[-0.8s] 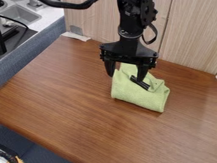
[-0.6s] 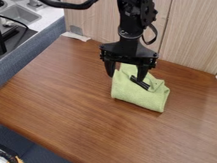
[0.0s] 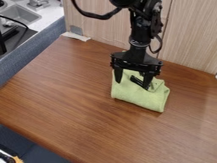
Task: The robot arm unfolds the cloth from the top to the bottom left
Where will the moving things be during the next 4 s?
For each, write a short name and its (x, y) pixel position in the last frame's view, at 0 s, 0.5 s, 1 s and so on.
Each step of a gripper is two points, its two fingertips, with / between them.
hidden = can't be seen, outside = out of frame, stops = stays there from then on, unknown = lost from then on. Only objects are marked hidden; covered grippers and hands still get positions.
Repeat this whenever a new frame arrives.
light green cloth: (138, 86) (138, 86) (139, 86) (139, 86) (138, 83) (137, 88) (125, 104) (116, 113) (111, 117)
black robot gripper: (118, 83)/(145, 88) (125, 83)/(148, 88) (129, 84)/(142, 86) (133, 83)/(139, 85) (131, 77)/(137, 78) (124, 85)/(130, 86) (101, 115)/(107, 117) (84, 128)/(93, 130) (76, 119)/(97, 124)

